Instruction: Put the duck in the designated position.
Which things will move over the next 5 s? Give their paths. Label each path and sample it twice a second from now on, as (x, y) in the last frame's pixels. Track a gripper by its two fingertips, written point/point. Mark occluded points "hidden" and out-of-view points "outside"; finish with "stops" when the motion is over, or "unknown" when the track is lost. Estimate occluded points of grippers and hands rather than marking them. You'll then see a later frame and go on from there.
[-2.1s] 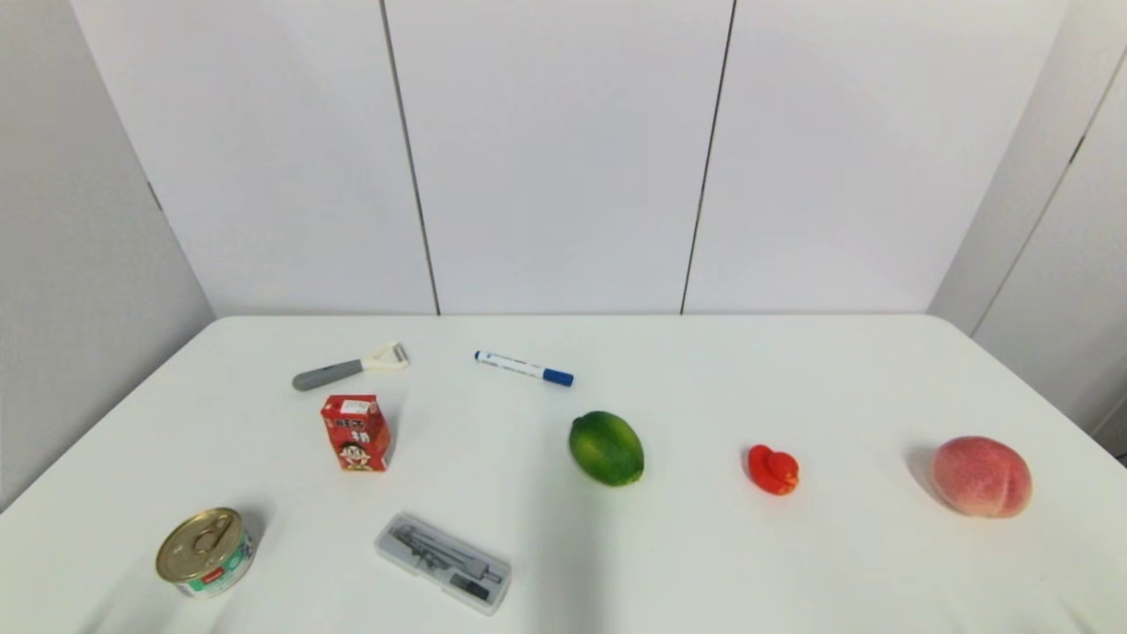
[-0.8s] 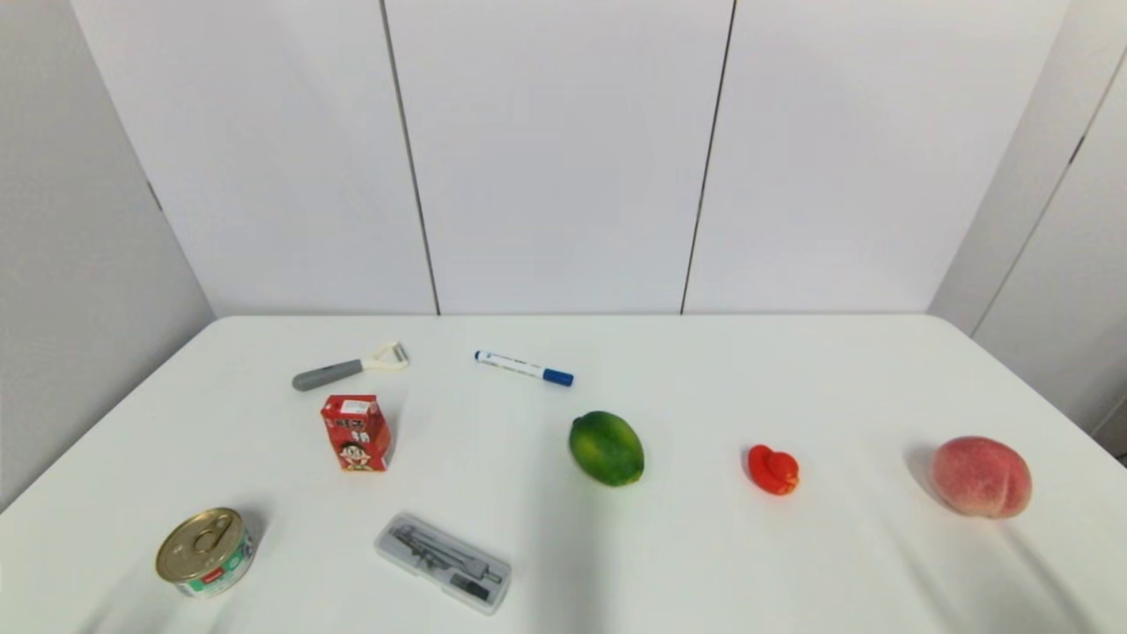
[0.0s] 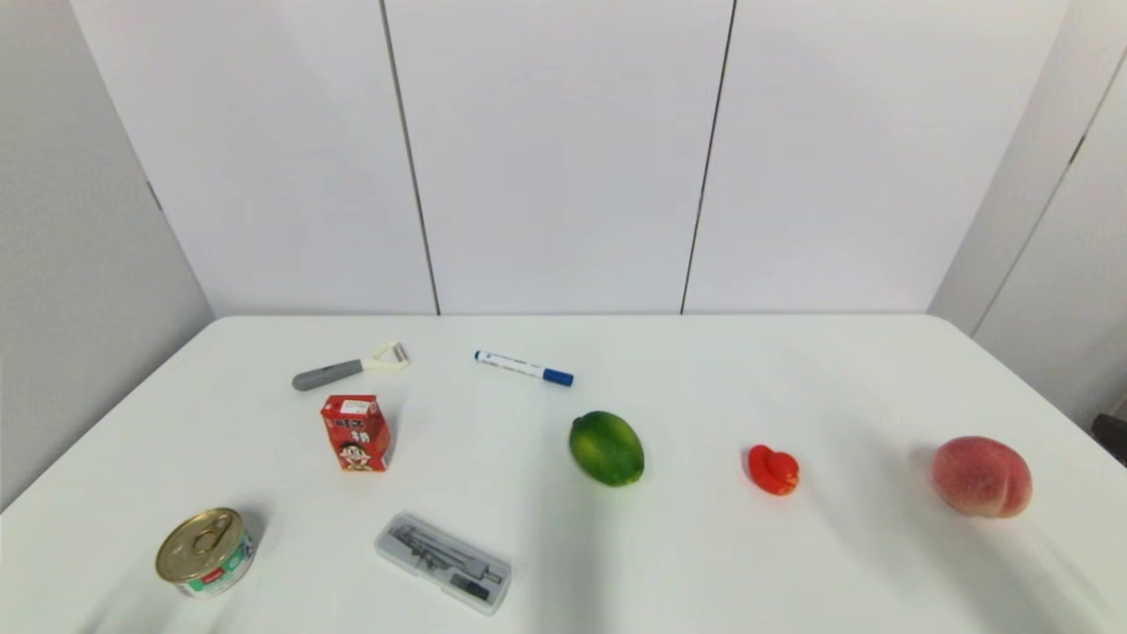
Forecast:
small red toy duck: (773, 468) (773, 468) (773, 468) (773, 468) (773, 468) (773, 468) (773, 468) (773, 468) (773, 468) (772, 466) (782, 424)
robot's right gripper: (1091, 418)/outside (998, 382)/(1082, 308) (887, 374)/(953, 305) (786, 432)/(841, 365) (756, 483)/(810, 423) (755, 491)/(813, 438) (750, 491)/(808, 442) (753, 495)/(811, 447) (752, 500)/(810, 452) (770, 484)/(793, 465) (772, 445)/(787, 435)

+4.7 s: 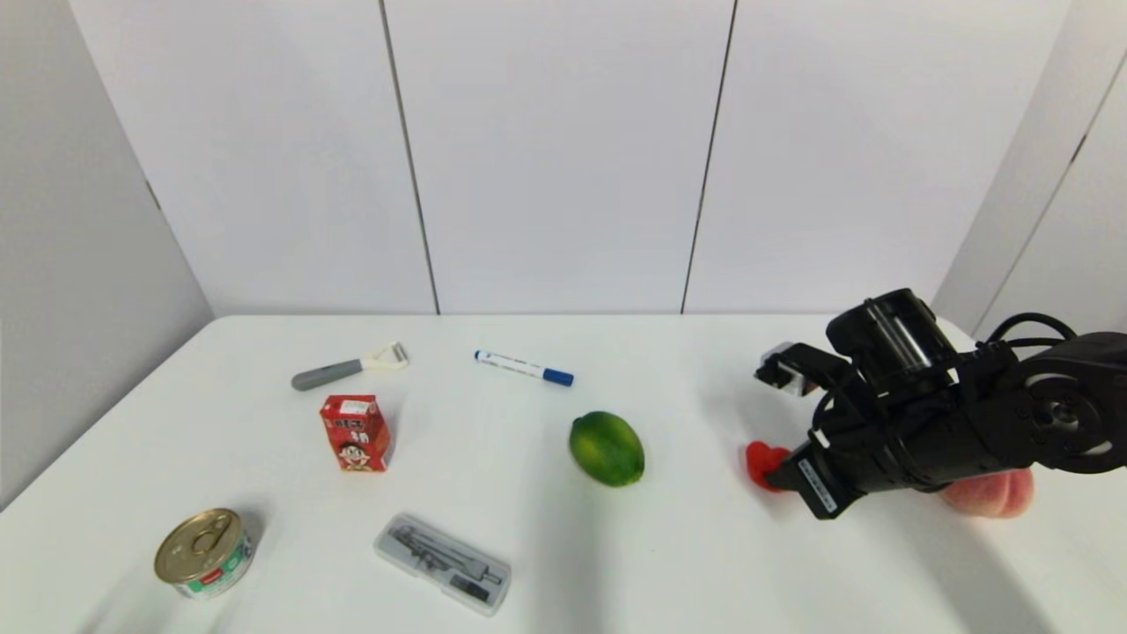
small red toy duck: (771, 465) (787, 404) (848, 339) (884, 308) (892, 324) (894, 357) (897, 380) (892, 392) stops
robot's right gripper: (772, 479)/(789, 465) (778, 414)/(792, 405) (849, 347)/(862, 343) (891, 309)/(903, 305) (886, 342)/(896, 337) (896, 376)/(905, 372) (902, 389)/(911, 385) (896, 400)/(904, 396) (886, 410)/(914, 398) (880, 364)/(928, 343) (939, 257)/(1016, 226)

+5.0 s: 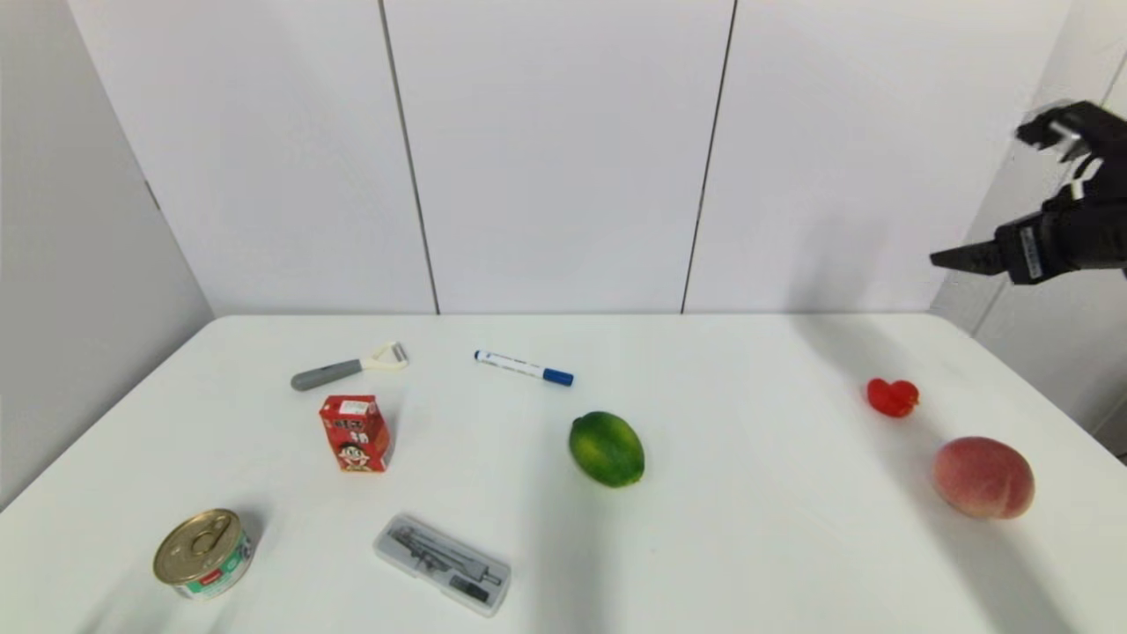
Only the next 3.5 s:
robot's right gripper: (939, 257)/(1016, 226) (1101, 199)/outside outside outside outside outside outside outside

